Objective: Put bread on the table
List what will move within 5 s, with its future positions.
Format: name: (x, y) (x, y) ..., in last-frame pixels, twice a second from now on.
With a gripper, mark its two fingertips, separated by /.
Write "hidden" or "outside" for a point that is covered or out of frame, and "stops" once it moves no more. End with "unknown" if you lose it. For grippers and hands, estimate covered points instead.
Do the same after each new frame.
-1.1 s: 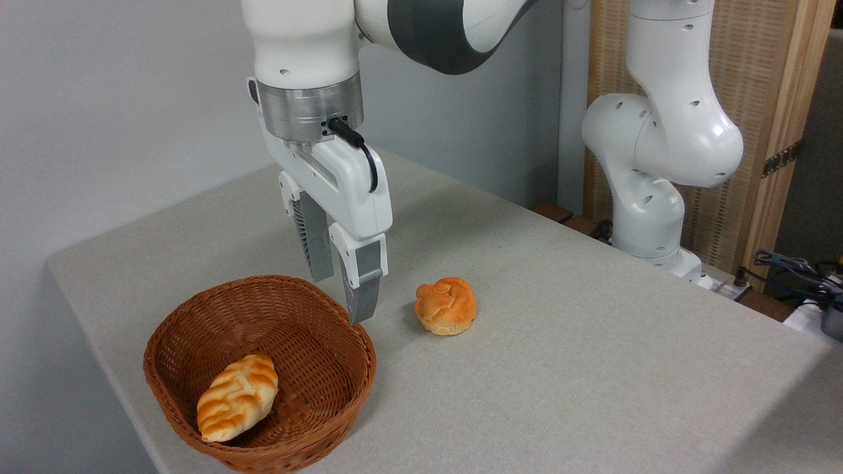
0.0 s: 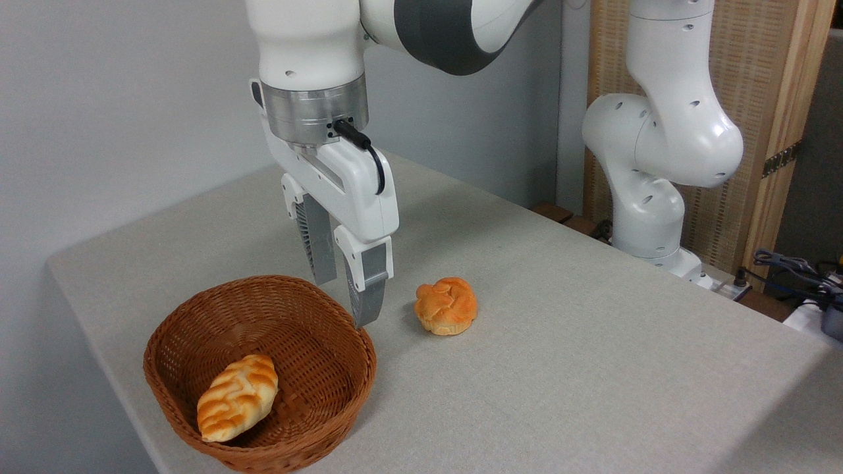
oblong braided bread: (238, 398) (238, 398) (238, 398) (238, 398) (238, 398) (238, 397) (237, 397) (237, 399) (237, 403) (233, 397) (252, 360)
robot gripper: (324, 283)/(361, 327) (326, 285)/(363, 328) (320, 289)/(359, 332) (298, 304)/(342, 346) (240, 354)/(292, 393) (221, 378)/(268, 417) (219, 391)/(262, 429) (221, 396)/(256, 428) (225, 400)/(247, 421) (220, 390)/(240, 411) (238, 352)/(259, 374)

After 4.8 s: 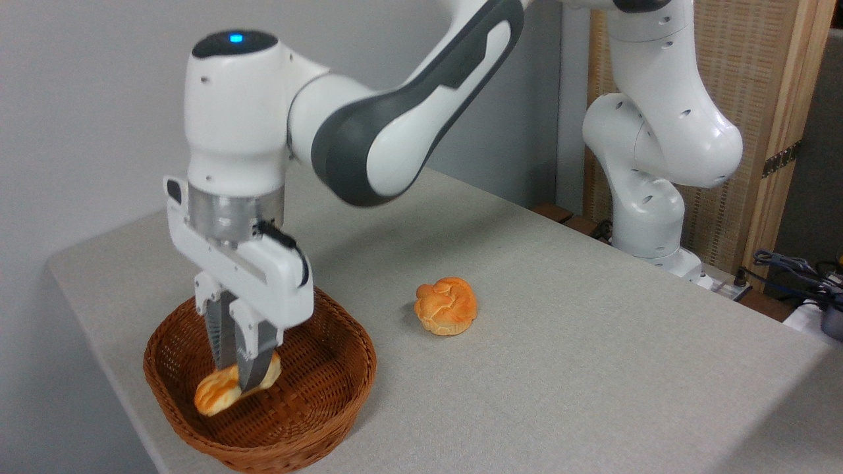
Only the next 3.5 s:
oblong braided bread: (238, 377) (271, 334) (325, 303) (385, 273) (387, 324) (386, 312) stops
robot gripper: (225, 370)/(245, 391) (258, 325)/(281, 348) (311, 292)/(335, 315) (371, 267)/(393, 286) (367, 258)/(407, 287) (365, 260)/(409, 295) (341, 265)/(384, 305) (328, 273)/(372, 314)

